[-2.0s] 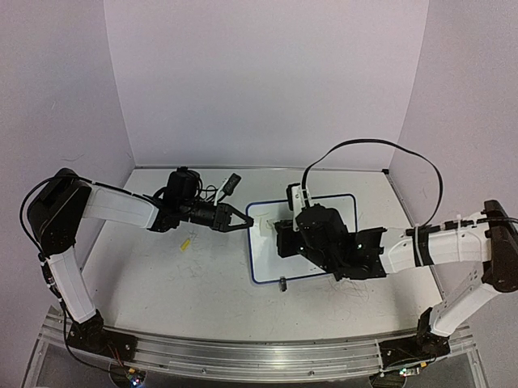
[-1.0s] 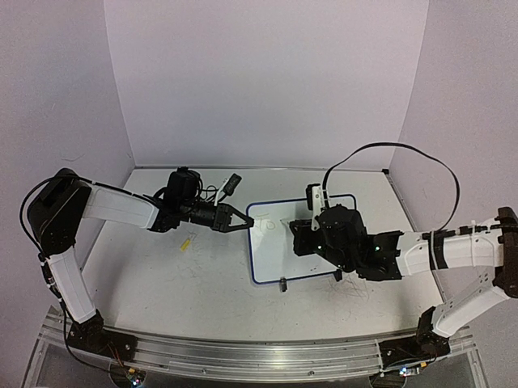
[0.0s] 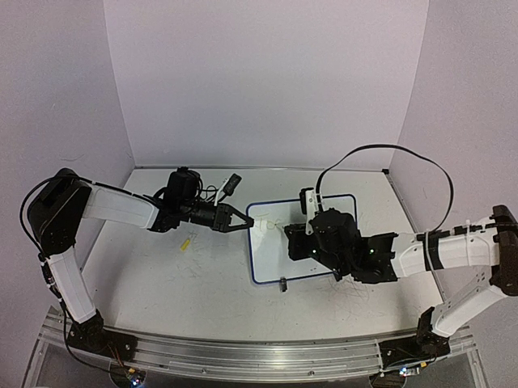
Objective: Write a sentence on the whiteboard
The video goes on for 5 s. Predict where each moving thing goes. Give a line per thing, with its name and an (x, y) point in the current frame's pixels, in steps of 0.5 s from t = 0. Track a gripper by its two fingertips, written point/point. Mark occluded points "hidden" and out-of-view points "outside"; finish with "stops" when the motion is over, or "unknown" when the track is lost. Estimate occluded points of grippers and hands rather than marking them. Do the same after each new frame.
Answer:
white marker with yellow tip: (291, 232) (295, 234) (297, 224) (296, 220) (296, 229) (303, 227) (304, 226) (304, 226) (302, 226) (301, 229) (303, 230)
right gripper: (287, 226)/(284, 230) (289, 227)/(287, 231) (291, 218)/(289, 222) (289, 214)/(287, 218) (290, 223)/(288, 227) (297, 222)/(295, 226) (298, 221)/(296, 225) (298, 221)/(296, 225) (297, 221)/(294, 225) (296, 225)/(293, 229) (297, 226)/(295, 230)

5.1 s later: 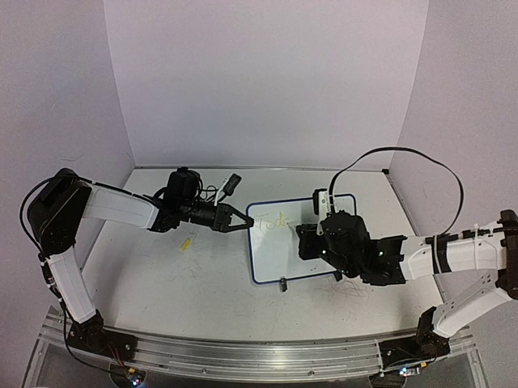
white marker with yellow tip: (303, 230) (305, 228) (306, 227) (308, 228) (309, 227) (310, 225) (312, 228) (313, 228) (314, 224) (314, 229) (310, 240)
right gripper: (298, 226)/(295, 230) (299, 222)/(296, 226) (300, 221)/(298, 225) (302, 222)/(299, 226) (303, 222)/(301, 226) (304, 220)/(302, 224) (306, 224)/(304, 228) (308, 223)/(305, 227) (308, 218)/(306, 222) (308, 224)/(306, 228) (304, 234)/(301, 238)

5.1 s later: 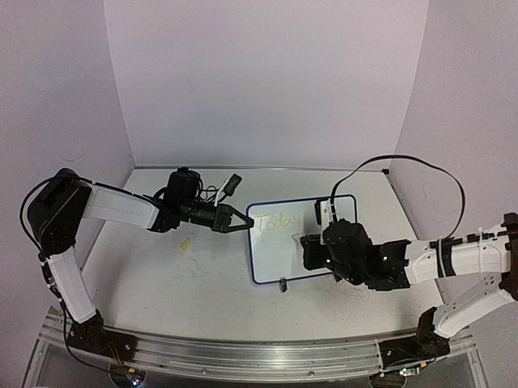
white marker with yellow tip: (308, 242) (317, 225) (318, 220) (317, 218) (326, 216) (324, 219) (321, 221) (319, 223) (320, 228) (321, 232) (330, 226)
right gripper: (302, 236)/(299, 240) (311, 219)/(309, 223) (312, 214)/(310, 218) (312, 213)/(309, 217) (320, 211)/(318, 215) (319, 214)/(316, 218) (316, 215)/(313, 219) (314, 217)/(312, 221) (314, 222)/(312, 226) (316, 227)/(313, 231) (325, 220)/(323, 224)

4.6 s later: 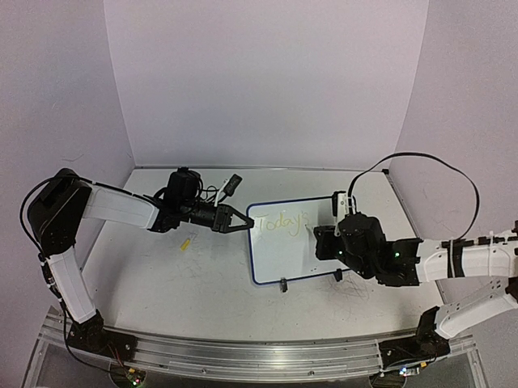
white marker with yellow tip: (321, 233) (332, 225) (337, 222) (336, 224) (336, 226) (337, 226) (338, 226) (338, 222) (337, 216) stops
right gripper: (316, 227)/(313, 231) (327, 219)/(324, 223) (332, 217)/(329, 221) (331, 218)/(329, 222) (331, 220)/(329, 224) (332, 220)/(330, 224) (333, 220)/(331, 224) (332, 217)/(330, 221) (331, 211)/(329, 215) stops

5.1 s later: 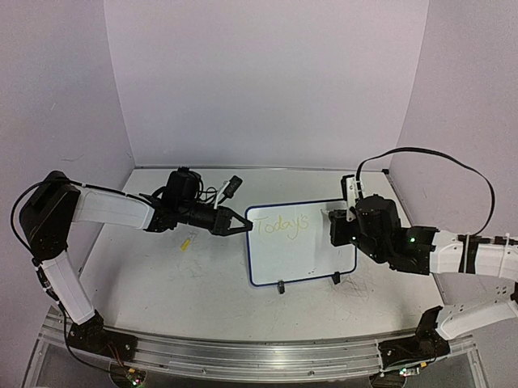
white marker with yellow tip: (336, 216) (334, 218) (331, 225) (332, 235) (330, 225) (329, 222) (336, 218) stops
right gripper: (330, 211)/(328, 215) (328, 213)/(326, 217) (325, 220)/(324, 224) (326, 230)/(325, 234) (324, 220)/(322, 224) (323, 217)/(321, 221) (330, 213)/(328, 217) stops

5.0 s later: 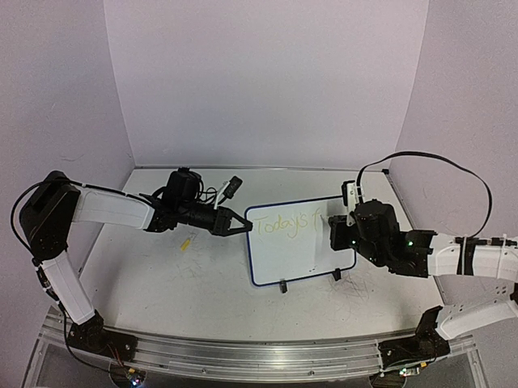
white marker with yellow tip: (336, 221) (338, 226) (340, 222) (342, 218) (342, 221) (343, 219) (346, 211) (346, 209) (346, 215) (349, 218) (353, 218)
right gripper: (330, 216)/(328, 220) (332, 221)/(329, 225) (334, 217)/(332, 221) (336, 213)/(334, 217) (336, 216)/(334, 220) (338, 214)/(335, 218) (340, 206)/(338, 210) (340, 204)/(338, 208) (340, 210)/(338, 214) (343, 213)/(341, 217) (347, 213)/(345, 217)

